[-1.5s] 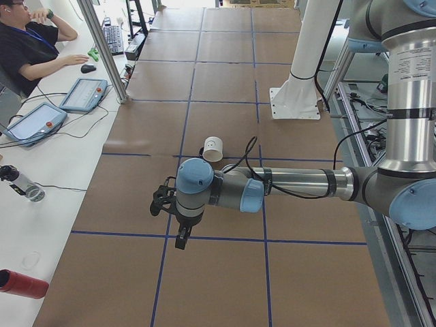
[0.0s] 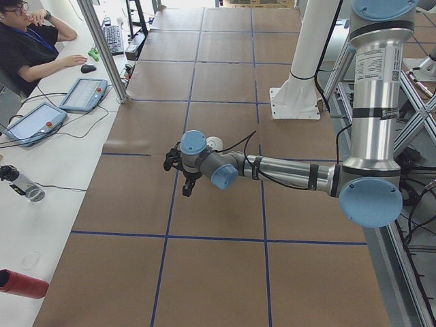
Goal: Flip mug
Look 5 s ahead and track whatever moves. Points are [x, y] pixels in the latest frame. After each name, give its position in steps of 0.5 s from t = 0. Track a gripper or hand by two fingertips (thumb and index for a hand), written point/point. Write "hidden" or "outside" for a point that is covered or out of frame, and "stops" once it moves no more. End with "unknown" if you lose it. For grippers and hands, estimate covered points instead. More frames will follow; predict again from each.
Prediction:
white mug with black handle: [213, 149] [213, 149] [213, 149] [213, 149] [213, 149] [213, 142] [213, 135] [213, 131] hidden hidden [215, 99]
black robot gripper: [186, 196]/[188, 193] [201, 176]/[203, 172] [209, 163]/[209, 157] [211, 154]/[211, 148] [211, 151]/[211, 147] [211, 146]/[211, 141] [210, 140]/[210, 136] [210, 133]/[210, 129] [208, 119]/[208, 115] [210, 108]/[211, 104] [212, 98]/[214, 95]

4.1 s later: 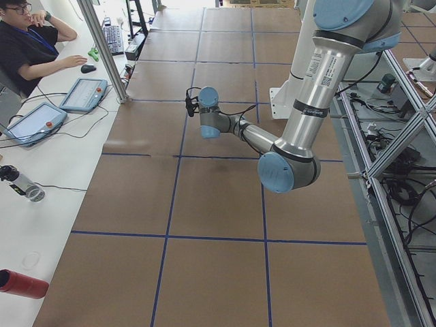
white mug with black handle: hidden hidden [216, 99] [221, 98] [225, 97] stops
black robot gripper: [208, 117]/[208, 112] [210, 106]/[211, 103] [214, 97]/[215, 94] [219, 95]/[220, 93] [224, 95]/[225, 92] [222, 97]/[223, 94] [211, 104]/[212, 101] [199, 121]/[200, 118] [188, 157]/[189, 153] [174, 240]/[176, 236] [177, 240]/[179, 236]
human hand on the right: [80, 57]/[88, 59] [80, 57]/[88, 59] [80, 57]/[88, 59] [80, 57]/[88, 59] [80, 57]/[88, 59] [80, 57]/[88, 59] [80, 57]/[88, 59] [79, 55]/[87, 59] [77, 53]/[86, 58] [74, 52]/[80, 55] [72, 53]/[77, 56]

